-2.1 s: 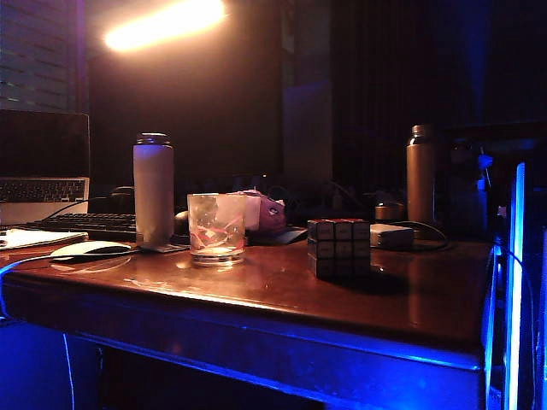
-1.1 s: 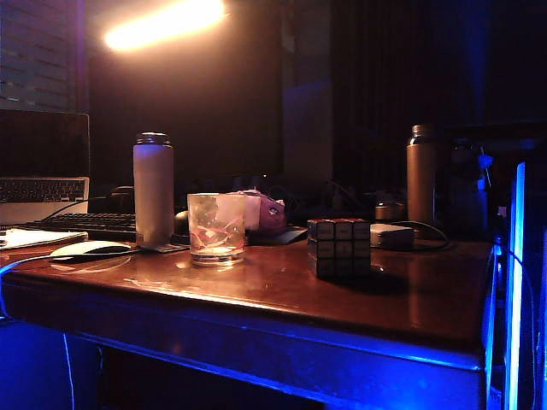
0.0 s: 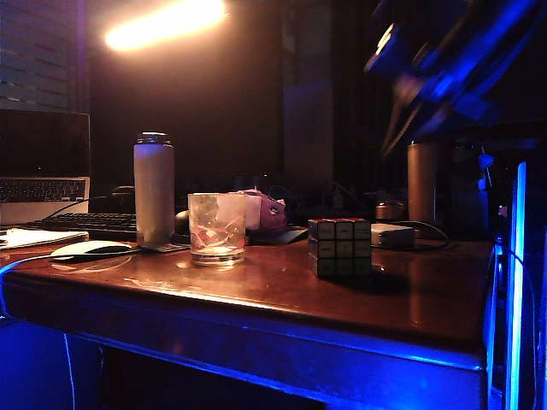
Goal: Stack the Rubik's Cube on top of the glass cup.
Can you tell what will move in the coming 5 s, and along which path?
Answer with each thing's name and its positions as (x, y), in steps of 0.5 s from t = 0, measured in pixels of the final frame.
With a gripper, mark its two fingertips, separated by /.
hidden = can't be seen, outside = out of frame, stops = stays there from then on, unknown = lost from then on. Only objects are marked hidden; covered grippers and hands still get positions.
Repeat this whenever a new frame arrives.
Rubik's Cube: (339, 248) (339, 248) (338, 248) (334, 249) (328, 248) (314, 210) (284, 173) (251, 155) (233, 149) (227, 166) (224, 170)
robot's right gripper: (388, 147)/(391, 148) (304, 187)/(358, 209) (295, 209)/(355, 226) (288, 235)/(350, 251) (294, 254)/(340, 263) (276, 241)/(323, 256) (244, 140)/(283, 153) (220, 154)/(257, 163) (207, 160)/(244, 166) (194, 172)/(231, 177) (194, 178)/(231, 181)

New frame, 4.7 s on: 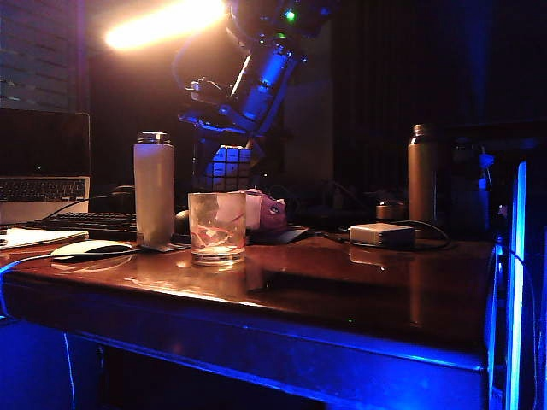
Rubik's Cube: (226, 168) (222, 172) (220, 175) (219, 180) stops
robot's right gripper: (195, 173)/(232, 178) (192, 180)/(229, 184) (186, 184)/(225, 186) (176, 174)/(227, 177) (211, 100)/(213, 100) outside outside stops

